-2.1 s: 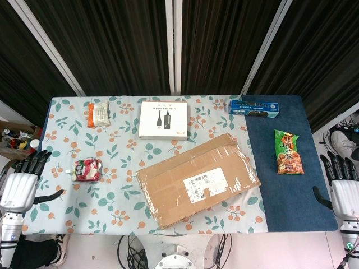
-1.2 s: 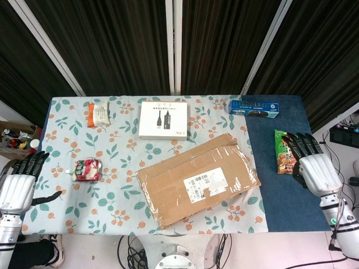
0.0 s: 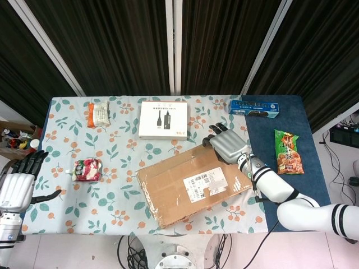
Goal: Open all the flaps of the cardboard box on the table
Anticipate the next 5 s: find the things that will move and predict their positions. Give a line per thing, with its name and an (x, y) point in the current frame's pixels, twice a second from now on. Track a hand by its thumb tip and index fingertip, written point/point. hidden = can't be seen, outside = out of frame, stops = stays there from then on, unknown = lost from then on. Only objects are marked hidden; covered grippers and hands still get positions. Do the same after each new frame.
left hand: (61, 191)/(48, 152) (62, 191)/(49, 152) (64, 192)/(52, 154) (69, 193)/(58, 155) (70, 194)/(60, 156) (68, 195)/(58, 157) (67, 196)/(56, 158) (66, 196)/(56, 158) (64, 196)/(52, 158) (57, 194)/(45, 156) (56, 193)/(43, 155)
right hand: (218, 157)/(204, 145) (219, 158)/(209, 152) (231, 163)/(218, 158) (253, 184)/(237, 178) (277, 202)/(254, 185) (257, 191)/(232, 159) (241, 189)/(217, 155) (234, 191)/(211, 157) (231, 190)/(208, 156) (224, 186)/(201, 152) (218, 169)/(193, 136)

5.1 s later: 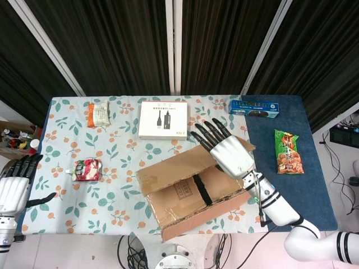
brown cardboard box: (197, 183) (194, 176) (195, 179) (195, 179) (195, 179) (195, 179) (195, 179) (195, 179) (194, 179) (190, 180) (190, 180)
left hand: (56, 193)/(43, 155) (54, 192)/(41, 154) (52, 192)/(39, 153) (59, 191)/(47, 152) (87, 181)/(84, 141) (134, 175)/(146, 137) (174, 188)/(191, 153) (199, 206)/(211, 177) (199, 207)/(201, 185) (196, 207)/(195, 184) (188, 203)/(186, 174)
right hand: (217, 166)/(191, 132) (204, 128)/(186, 98) (206, 115)/(193, 83) (239, 132)/(231, 98) (289, 157)/(294, 123) (318, 164)/(329, 130) (325, 163)/(337, 127) (328, 162)/(344, 126) (328, 162)/(344, 126) (326, 161)/(342, 125) (321, 160)/(336, 125)

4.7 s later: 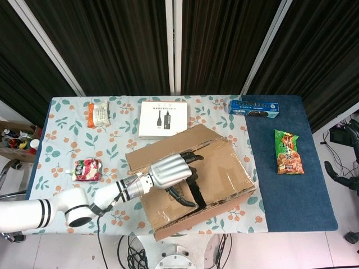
left hand: (195, 205)/(194, 182) (183, 202)/(181, 169) (155, 195)/(144, 175) (116, 183)/(103, 173) (73, 177)/(59, 152) (54, 183)/(40, 146) (54, 188)/(41, 151) (55, 189)/(42, 152) (57, 189)/(45, 152) (61, 187)/(50, 150) (68, 186)/(57, 150)
right hand: (326, 161)/(340, 125) (318, 160)/(333, 124) (309, 161)/(325, 126) (291, 166)/(299, 132) (253, 171)/(241, 147) (198, 182)/(184, 169) (179, 188)/(172, 176) (187, 187)/(181, 174) (196, 183)/(190, 171) (203, 165)/(205, 157) (238, 162)/(234, 159)

